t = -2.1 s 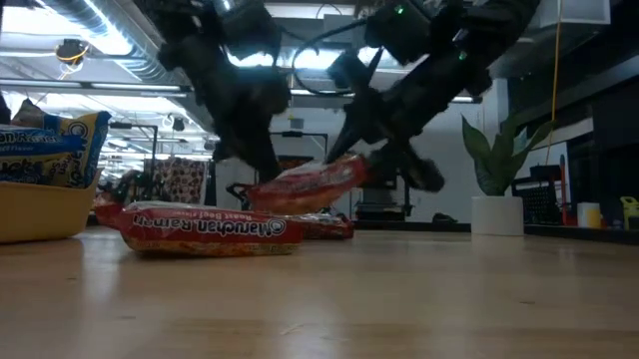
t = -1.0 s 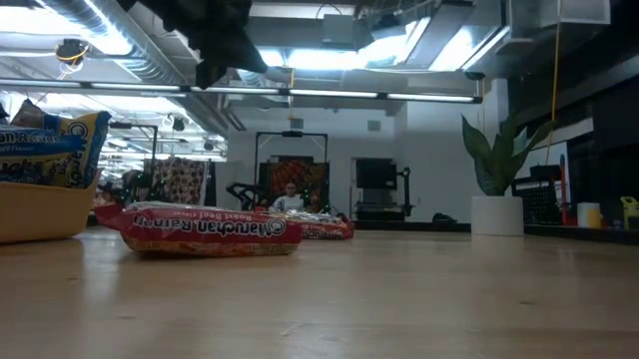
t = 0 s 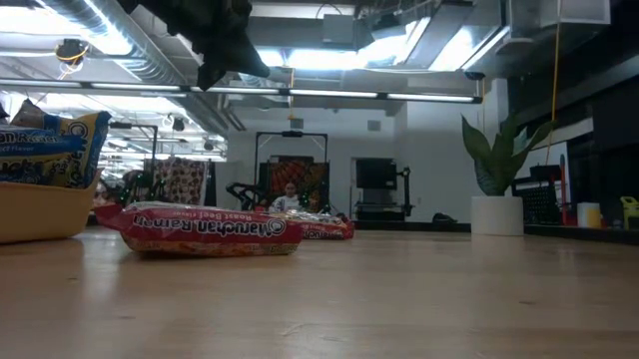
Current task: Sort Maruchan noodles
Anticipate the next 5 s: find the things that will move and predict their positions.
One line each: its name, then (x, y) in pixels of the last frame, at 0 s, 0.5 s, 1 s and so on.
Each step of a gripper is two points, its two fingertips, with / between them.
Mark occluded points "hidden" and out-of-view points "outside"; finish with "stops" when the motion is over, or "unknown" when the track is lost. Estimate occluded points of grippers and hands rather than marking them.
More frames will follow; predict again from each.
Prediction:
red Maruchan ramen packet: (306, 226) (306, 226) (306, 226) (306, 225) (305, 225) (304, 225) (303, 225) (302, 224) (299, 222) (299, 219) (300, 206)
robot's left gripper: (268, 74)/(268, 74) (268, 75)/(268, 74) (272, 101)/(275, 93) (277, 198)/(280, 195) (262, 223)/(262, 223) (266, 206)/(267, 206) (288, 202)/(288, 202) (268, 222)/(268, 222) (263, 226)/(263, 226) (263, 227)/(263, 227) (271, 219)/(271, 219)
robot's right gripper: outside outside outside (394, 122)/(425, 141) (341, 167)/(373, 188) (333, 189)/(365, 210) (331, 188)/(363, 210) (321, 191)/(351, 215) (309, 195)/(337, 220) (289, 208)/(313, 237) (292, 208)/(301, 220)

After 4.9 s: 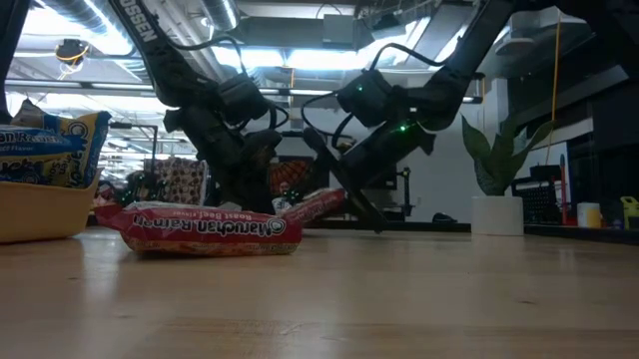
red Maruchan ramen packet: (301, 212) (296, 181) (322, 103) (366, 14) hidden hidden hidden hidden hidden hidden hidden
robot's left gripper: (271, 220)/(271, 220) (275, 169)/(275, 169) (269, 56)/(269, 56) (258, 24)/(258, 24) (258, 26)/(258, 26) (259, 33)/(259, 33) (259, 36)/(259, 36) (255, 48)/(255, 48) (254, 48)/(254, 48) (240, 86)/(240, 86) (195, 139)/(195, 139)
robot's right gripper: (294, 210)/(307, 226) (286, 202)/(295, 214) (285, 102)/(289, 115) outside outside outside outside outside outside outside/(603, 9) (519, 18)/(546, 62)

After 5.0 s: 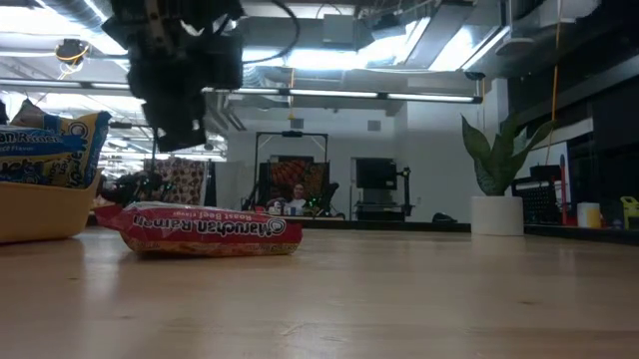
red Maruchan ramen packet: (203, 229) (203, 229) (198, 230) (193, 231) (189, 231) (205, 232) (225, 230) (242, 199) (307, 141) (519, 25) hidden
robot's left gripper: (195, 139)/(195, 139) (157, 169)/(157, 169) (142, 206)/(142, 206) (127, 236)/(127, 236) (133, 251)/(133, 251) (138, 259)/(138, 259) (161, 250)/(161, 250) (171, 239)/(171, 239) (189, 169)/(189, 169) (209, 108)/(209, 108) (214, 113)/(214, 113)
robot's right gripper: (519, 18)/(546, 62) (371, 63)/(406, 112) (343, 83)/(378, 130) (317, 102)/(353, 147) (283, 162)/(323, 208) (258, 200)/(298, 251) (235, 196)/(275, 242) (227, 196)/(247, 221) (276, 134)/(289, 154) outside outside

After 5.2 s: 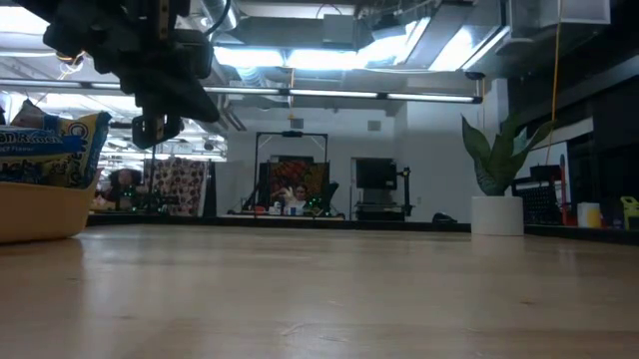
robot's left gripper: (218, 117)/(218, 117) (222, 120)/(222, 120) (223, 121)/(223, 121) (224, 118)/(224, 118) outside outside (164, 33)/(164, 33) (168, 97)/(168, 97) (178, 109)/(178, 109) stops
robot's right gripper: outside outside outside outside outside outside (525, 28)/(515, 70) (512, 101)/(516, 130) (500, 106)/(498, 132) (511, 103)/(494, 127) (511, 103)/(494, 127)

